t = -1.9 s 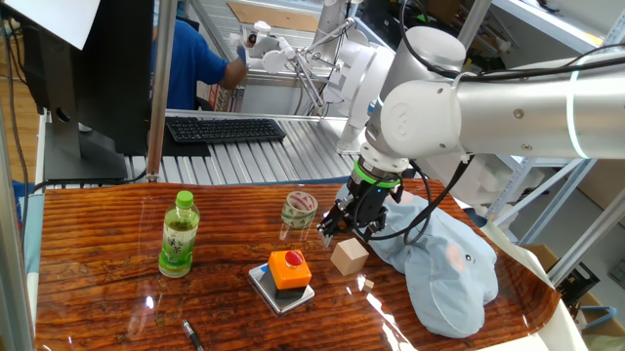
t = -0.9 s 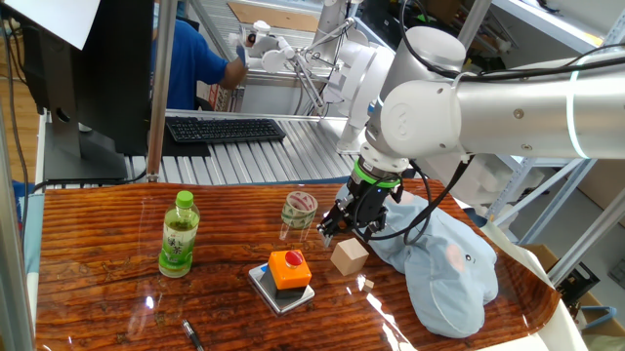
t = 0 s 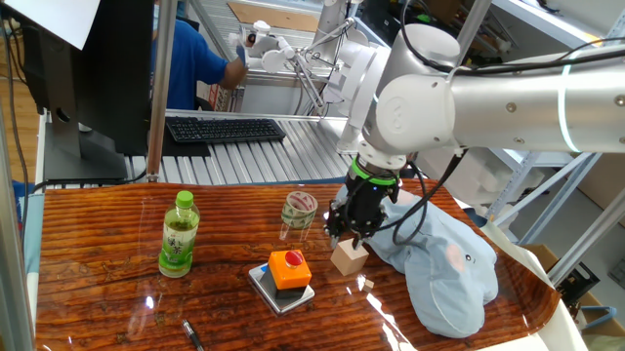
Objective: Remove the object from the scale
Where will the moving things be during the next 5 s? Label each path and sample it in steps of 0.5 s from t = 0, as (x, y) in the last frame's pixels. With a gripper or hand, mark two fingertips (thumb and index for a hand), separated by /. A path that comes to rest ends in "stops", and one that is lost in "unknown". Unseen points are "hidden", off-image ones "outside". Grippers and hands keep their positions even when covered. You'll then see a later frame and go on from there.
human hand on the right: (245, 47)/(253, 39) (245, 47)/(253, 39) (247, 47)/(256, 40) (249, 47)/(258, 40) (249, 46)/(258, 39) (249, 46)/(258, 39) (241, 43)/(250, 37) (236, 43)/(245, 36) (230, 42)/(239, 35) (225, 42)/(233, 34) (224, 45)/(233, 38)
gripper: (330, 247)/(354, 248) (337, 249)/(347, 249) (350, 258)/(350, 258) (355, 257)/(355, 257) (355, 257)/(355, 257) (355, 257)/(355, 257) (342, 254)/(342, 254) (323, 245)/(323, 245) (304, 235)/(304, 235) (296, 238)/(296, 238) (291, 244)/(291, 244)

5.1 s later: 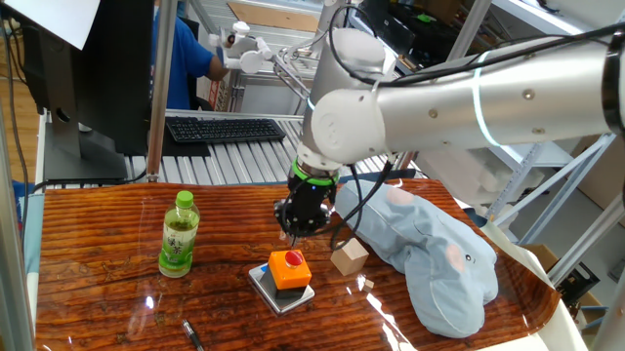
gripper: (290, 246)/(290, 246) (289, 252)/(290, 252) (280, 252)/(297, 255) (280, 254)/(297, 257) (283, 249)/(300, 252) (285, 250)/(302, 253) (282, 251)/(307, 256) (280, 255)/(303, 260) (282, 259)/(299, 262) stops

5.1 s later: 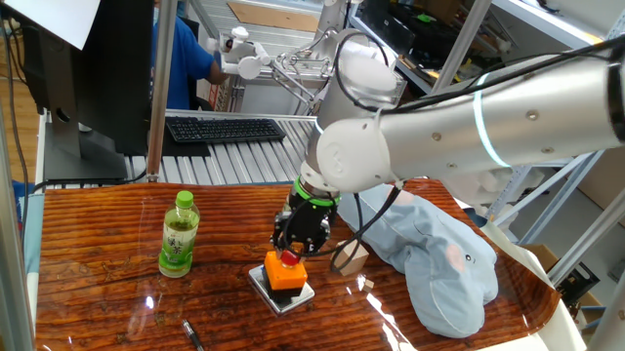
orange and black box with red push button: (284, 276) (283, 280) (282, 286) (283, 284) (302, 269) (317, 275) (332, 281) (345, 286) stops
human hand on the right: (221, 51)/(229, 44) (220, 51)/(229, 44) (220, 51)/(228, 44) (220, 51)/(228, 44) (229, 47)/(238, 39) (236, 50)/(245, 42) (242, 54)/(251, 46) (247, 57)/(256, 49) (247, 57)/(256, 49) (247, 57)/(256, 50) (240, 53)/(249, 45)
gripper: (278, 260)/(294, 263) (274, 265)/(290, 269) (276, 270)/(293, 273) (278, 267)/(294, 270) (299, 253)/(315, 255) (322, 262)/(337, 264) (334, 270)/(348, 271) (341, 271)/(355, 271) stops

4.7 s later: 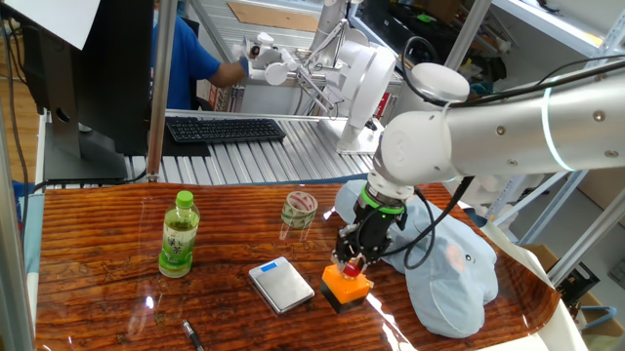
orange and black box with red push button: (345, 287) (345, 287) (345, 287) (349, 289) (356, 294) (361, 296) stops
human hand on the right: (247, 58)/(256, 50) (236, 50)/(245, 42) (225, 43)/(234, 35) (225, 44)/(234, 35) (229, 47)/(238, 39) (230, 48)/(239, 40) (230, 49)/(239, 41) (230, 50)/(240, 42) (230, 51)/(240, 43) (231, 49)/(240, 41) (233, 44)/(241, 36)
gripper: (340, 272)/(354, 273) (340, 271)/(355, 273) (340, 272)/(355, 274) (351, 278)/(366, 280) (357, 281)/(371, 282) (358, 281)/(372, 282) (356, 284)/(369, 285) (358, 285)/(371, 286) (357, 285)/(371, 286) (354, 283)/(374, 286) (356, 274)/(387, 277)

